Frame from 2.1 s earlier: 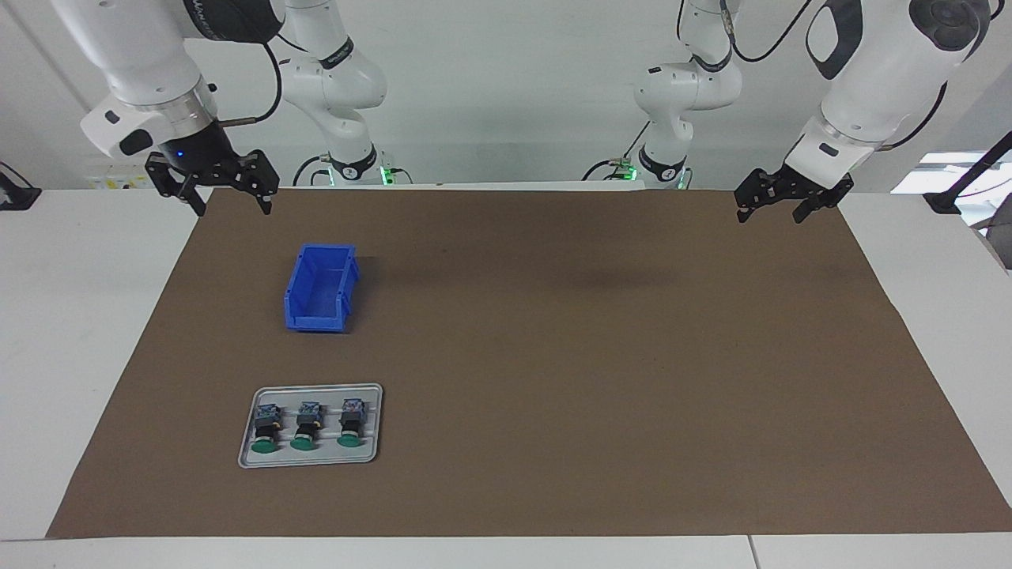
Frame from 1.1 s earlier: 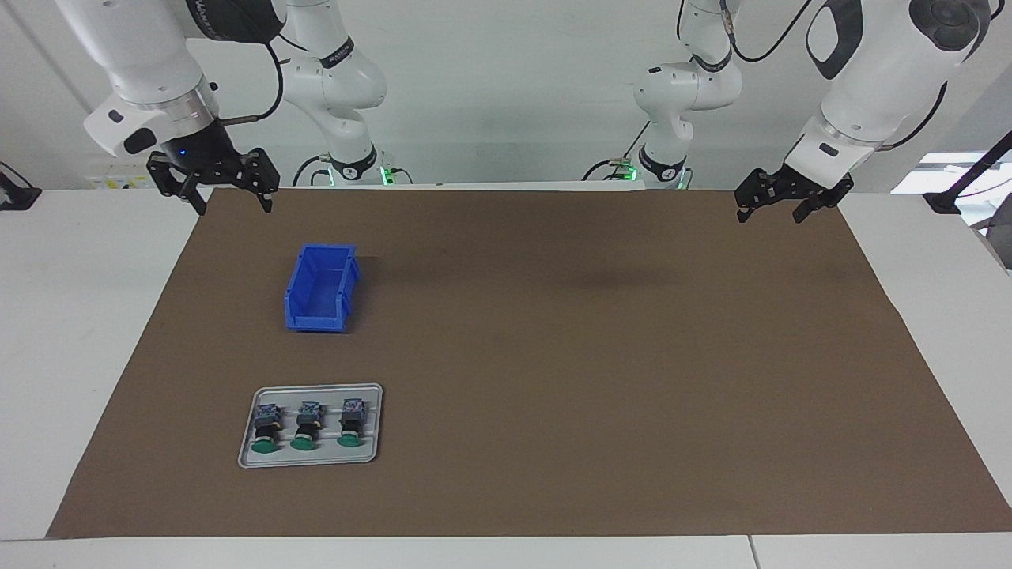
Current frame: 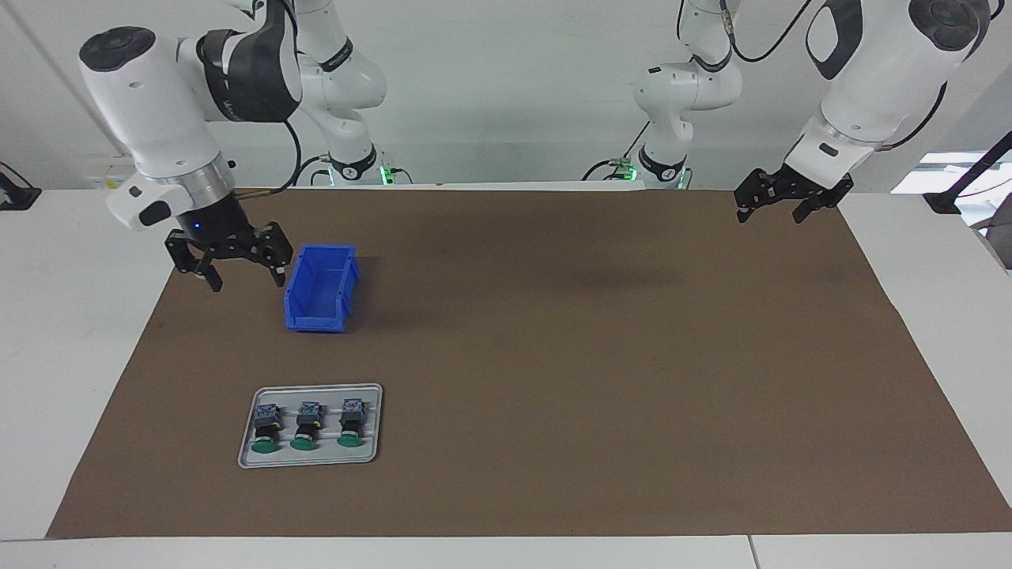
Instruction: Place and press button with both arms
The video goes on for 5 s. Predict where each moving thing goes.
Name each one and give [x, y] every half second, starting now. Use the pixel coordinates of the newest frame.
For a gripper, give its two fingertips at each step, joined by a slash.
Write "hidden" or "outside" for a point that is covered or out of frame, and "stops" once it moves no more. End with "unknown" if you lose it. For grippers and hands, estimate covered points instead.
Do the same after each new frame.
robot's right gripper: [220, 288]/[279, 284] [221, 330]/[278, 326] [262, 357]/[317, 353] [279, 386]/[333, 378] [302, 415]/[354, 405] [320, 422]/[369, 410] [331, 425]/[377, 414] [326, 424]/[371, 414] [335, 424]/[364, 418] [340, 425]/[362, 419] [328, 404]/[351, 405]

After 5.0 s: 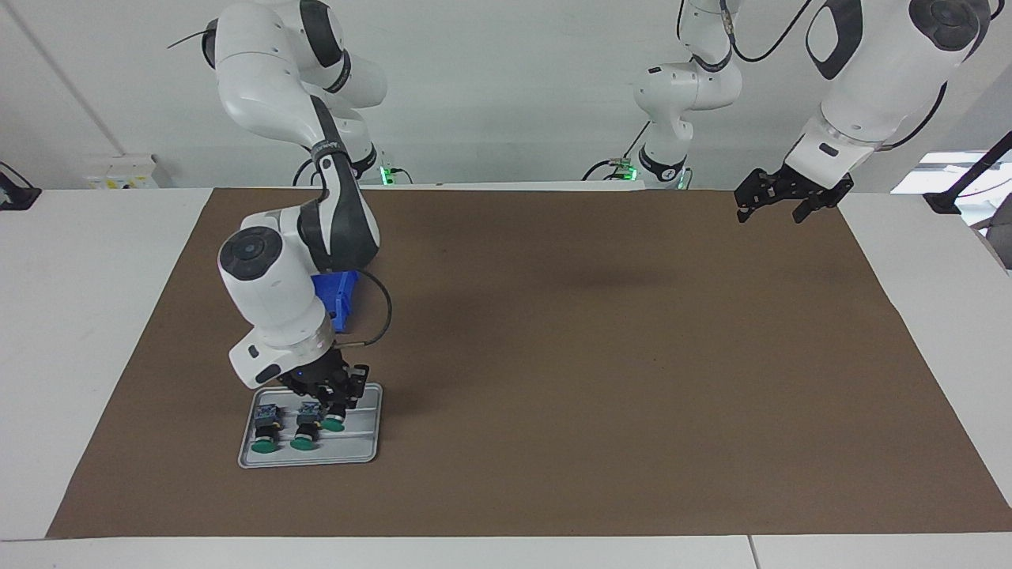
green push button: [337, 408] [365, 374] [412, 348] [454, 333] [494, 320] [517, 320] [520, 317] [516, 312] [513, 308] stops
robot's right gripper: [328, 404]/[351, 405] [361, 359]/[381, 369] [415, 335]/[427, 352] [460, 322]/[467, 341] [503, 307]/[509, 326] [511, 310]/[518, 328] [522, 309]/[526, 328] [517, 300]/[521, 318] [513, 298]/[516, 315] [509, 285]/[517, 321] [493, 290]/[507, 327]

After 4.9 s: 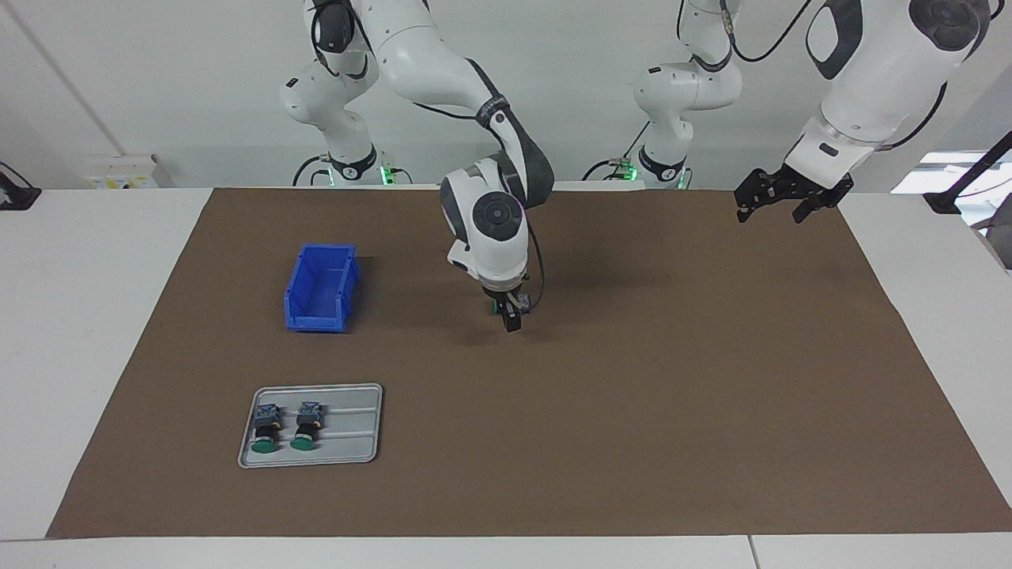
robot's left gripper: [746, 217]/[797, 217] [746, 217]/[797, 217] [746, 217]/[797, 217] [748, 227]/[790, 210] [736, 241]/[754, 207] [675, 281]/[666, 239] [595, 312]/[582, 270] [537, 332]/[528, 294] [520, 332]/[510, 296] [506, 321]/[499, 286] [505, 320]/[498, 292]
robot's right gripper: [496, 287]/[508, 325] [445, 295]/[468, 331] [384, 280]/[419, 310] [305, 255]/[350, 274] [215, 210]/[269, 219] [180, 216]/[236, 224] [185, 218]/[240, 226] [189, 222]/[244, 229] [215, 233]/[271, 237] stops

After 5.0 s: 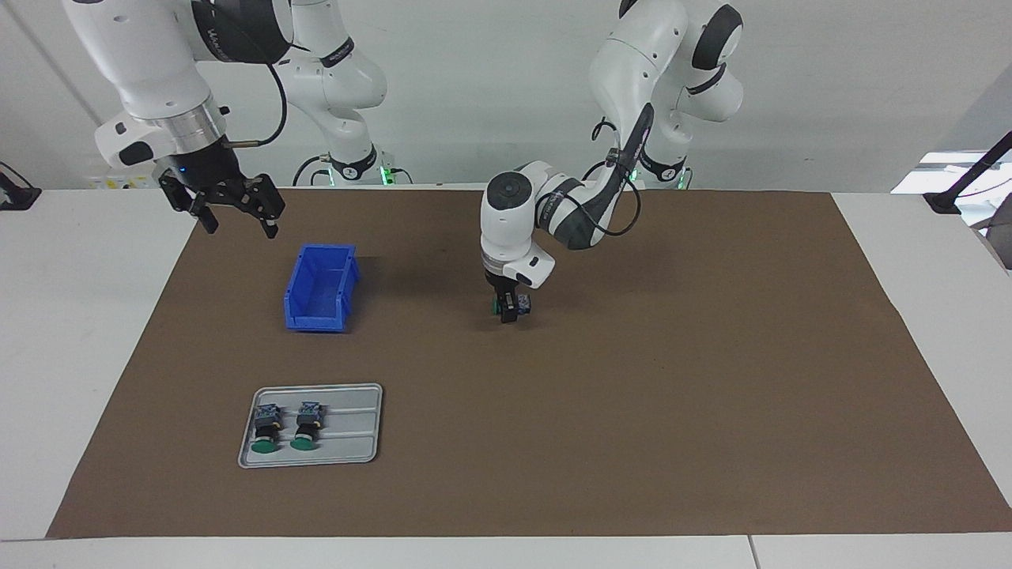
green push button: [511, 305] [511, 305] [523, 308] [533, 310] [517, 312] [517, 315] [514, 318] [503, 322] [502, 330] [505, 334] [508, 337]
robot's left gripper: [505, 320]/[498, 292] [501, 318]/[496, 294] [503, 314]/[500, 302] [526, 320]/[523, 307] [510, 322]/[507, 307] [510, 322]/[508, 307] [507, 324]/[506, 310] [495, 328]/[494, 315] [497, 335]/[497, 323] [499, 338]/[499, 326] [508, 348]/[506, 326]

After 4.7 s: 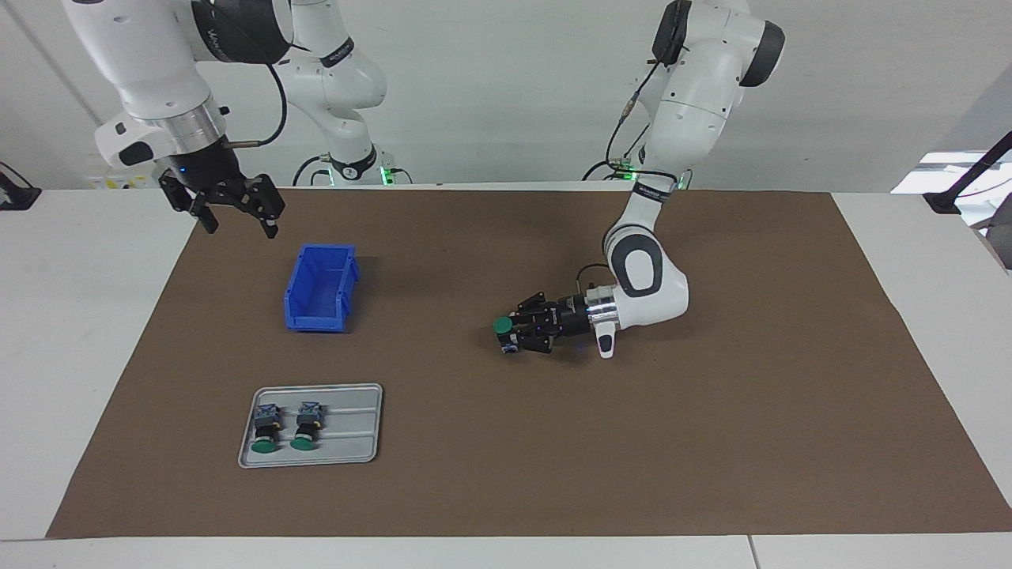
robot's left gripper: [500, 338]/[499, 326] [516, 355]/[513, 325] [535, 361]/[532, 327] [584, 358]/[587, 325] [600, 349]/[615, 317] [607, 323]/[639, 295] [571, 324]/[606, 307] [545, 317]/[546, 316] [525, 333]/[525, 333] [512, 333]/[512, 333] [512, 333]/[512, 333]

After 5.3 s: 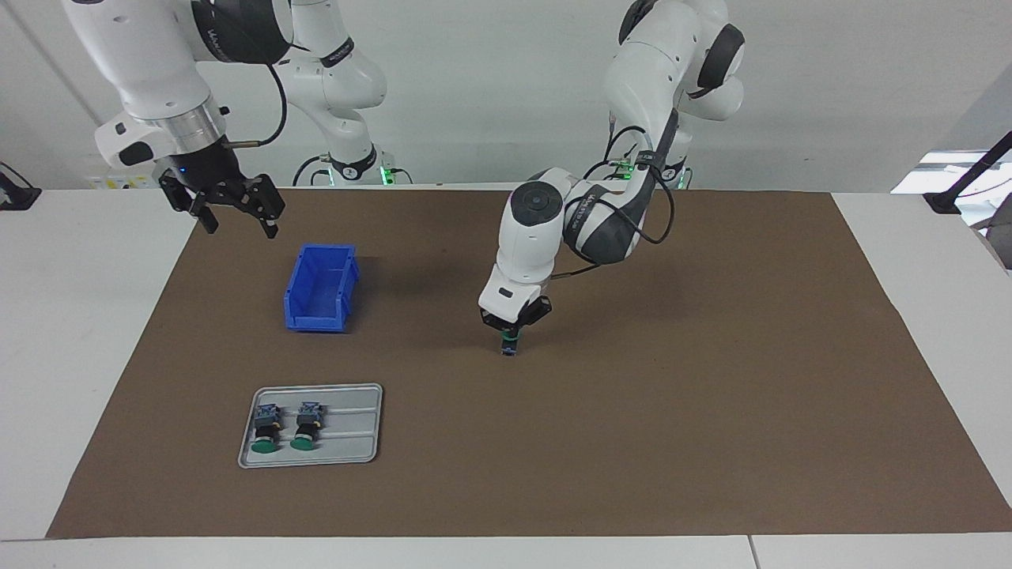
robot's left gripper: [512, 334]/[512, 334] [513, 329]/[516, 329] [521, 324]/[545, 318] [646, 303]/[690, 284] [769, 254]/[816, 241] [779, 232]/[827, 223] [777, 222]/[827, 218] [767, 223]/[818, 221] stops
robot's right gripper: [215, 229]/[271, 234] [215, 229]/[271, 234] [215, 229]/[271, 234] [214, 229]/[270, 234] [223, 225]/[278, 228] [274, 238]/[330, 235] [360, 284]/[411, 279] [421, 307]/[468, 300] [460, 322]/[505, 315] [484, 343]/[526, 337] [492, 341]/[534, 335]

